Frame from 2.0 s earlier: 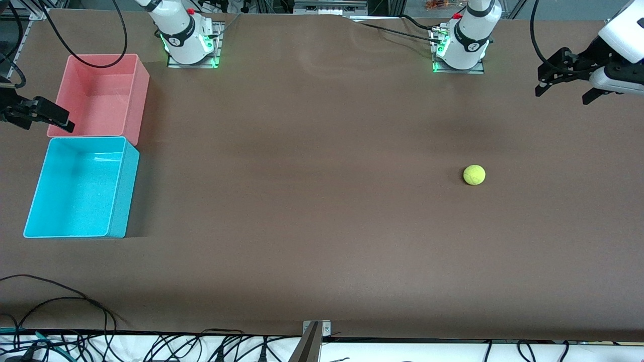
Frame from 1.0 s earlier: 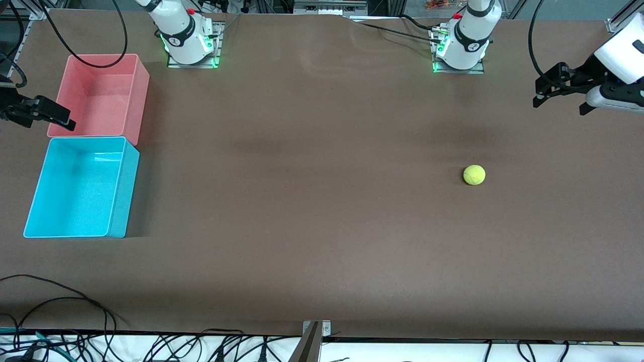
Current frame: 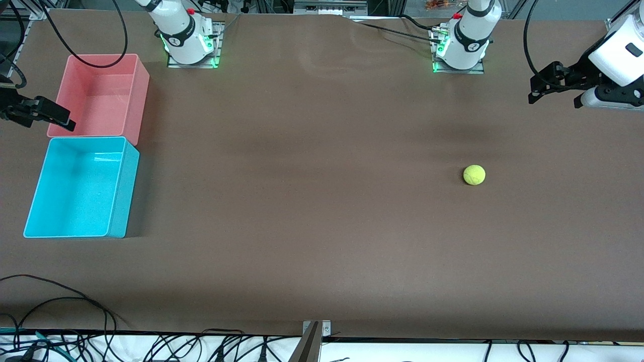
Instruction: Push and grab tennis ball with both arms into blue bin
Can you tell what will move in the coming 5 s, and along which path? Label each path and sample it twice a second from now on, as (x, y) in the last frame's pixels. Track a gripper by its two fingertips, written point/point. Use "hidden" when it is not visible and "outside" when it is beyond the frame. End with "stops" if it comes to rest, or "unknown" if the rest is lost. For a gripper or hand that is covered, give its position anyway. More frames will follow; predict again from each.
robot's left gripper: (532, 99)/(573, 103) (531, 99)/(573, 103) (531, 99)/(573, 103) (531, 98)/(573, 102) (528, 98)/(570, 102) (529, 98)/(571, 102) (533, 101)/(575, 104) (533, 102)/(574, 106) (537, 104)/(578, 107) (527, 118)/(565, 120) (529, 125)/(568, 126)

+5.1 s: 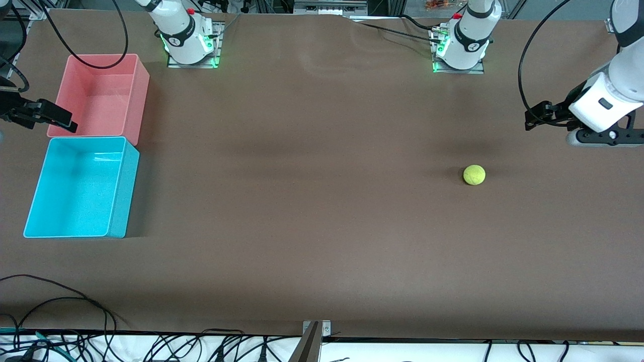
robot's left gripper: (528, 125)/(566, 126) (514, 135)/(550, 135) (495, 150)/(527, 150) (486, 152)/(516, 153) (486, 157)/(503, 161) (493, 160)/(494, 160) (499, 167)/(499, 167) (497, 175)/(497, 175) (492, 177)/(492, 177) stops

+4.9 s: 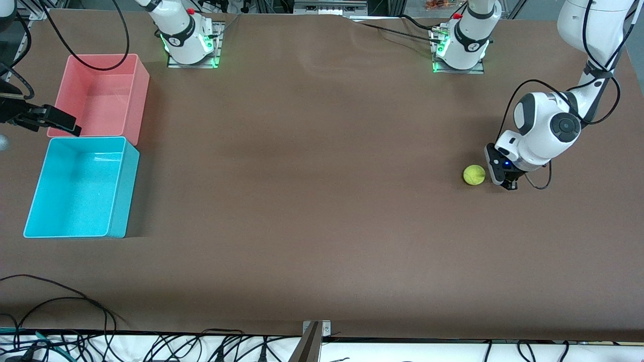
yellow tennis ball: (474, 175) (455, 172) (380, 160) (307, 149) (248, 141) (198, 133) (161, 125) (155, 118) (161, 111) stops
robot's left gripper: (495, 180)/(495, 181) (473, 181)/(473, 181) (450, 183)/(450, 184) (475, 184)/(477, 189) (484, 170)/(498, 191) (495, 158)/(514, 182) (506, 149)/(528, 173) (509, 145)/(534, 167) (517, 137)/(545, 161) (535, 127)/(567, 151) (543, 110)/(577, 134)
robot's right gripper: (40, 128)/(77, 132) (41, 129)/(78, 133) (42, 129)/(79, 133) (61, 129)/(96, 133) (82, 128)/(114, 136) (97, 131)/(114, 156) (113, 142)/(110, 173) (124, 149)/(111, 175) (142, 137)/(131, 162) (158, 119)/(147, 143) (166, 108)/(160, 132)

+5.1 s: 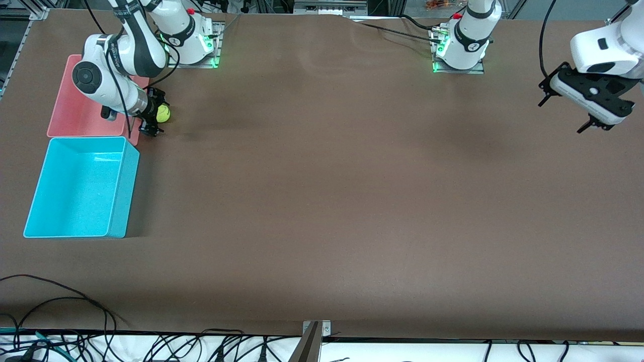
yellow tennis ball: (160, 113) (160, 113) (159, 113) (160, 113) (159, 115) (157, 118) (143, 121) (113, 131) (81, 141) (82, 152) (75, 157)
robot's left gripper: (543, 106)/(578, 130) (549, 74)/(592, 92) (541, 69)/(584, 79) (533, 79)/(576, 83) (539, 94)/(580, 96) (536, 93)/(577, 97) (522, 91)/(565, 96) stops
robot's right gripper: (166, 107)/(161, 131) (162, 100)/(159, 124) (156, 100)/(154, 124) (158, 103)/(155, 126) (160, 105)/(157, 126) (159, 112)/(157, 128) (143, 113)/(140, 131) (114, 124)/(112, 143) (81, 133)/(80, 152) (81, 144)/(82, 162) (77, 150)/(76, 168)

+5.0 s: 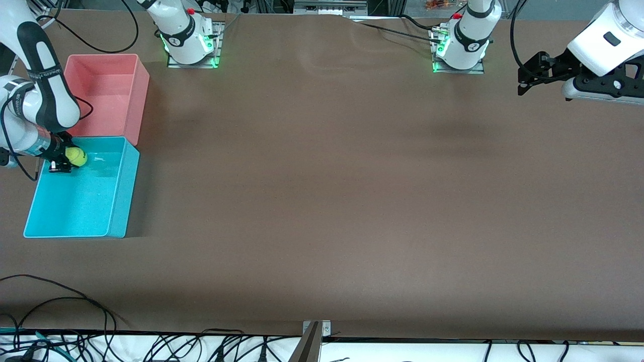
yellow tennis ball: (75, 157) (75, 161) (75, 165) (76, 169) stops
robot's left gripper: (522, 90)/(565, 96) (521, 90)/(565, 96) (521, 90)/(565, 96) (523, 90)/(567, 95) (523, 89)/(567, 95) (519, 86)/(564, 92) (522, 87)/(566, 93) (538, 93)/(582, 100) stops
robot's right gripper: (77, 150)/(77, 167) (78, 154)/(78, 171) (72, 158)/(73, 176) (75, 158)/(77, 183) (63, 159)/(67, 186) (36, 157)/(44, 186) (27, 163)/(44, 190) (9, 159)/(40, 178) (22, 164)/(53, 183) (32, 155)/(65, 170) (19, 137)/(56, 139)

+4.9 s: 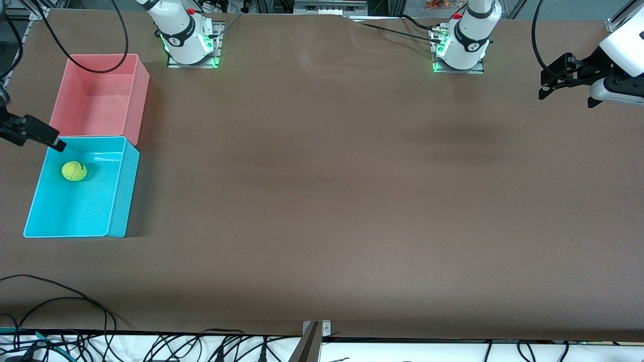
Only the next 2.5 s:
robot's left gripper: (542, 95)/(587, 102) (542, 94)/(587, 102) (539, 82)/(585, 90) (536, 80)/(581, 87) stops
robot's right gripper: (25, 142)/(61, 147) (25, 141)/(62, 139) (26, 140)/(65, 138) (23, 134)/(63, 132) stops

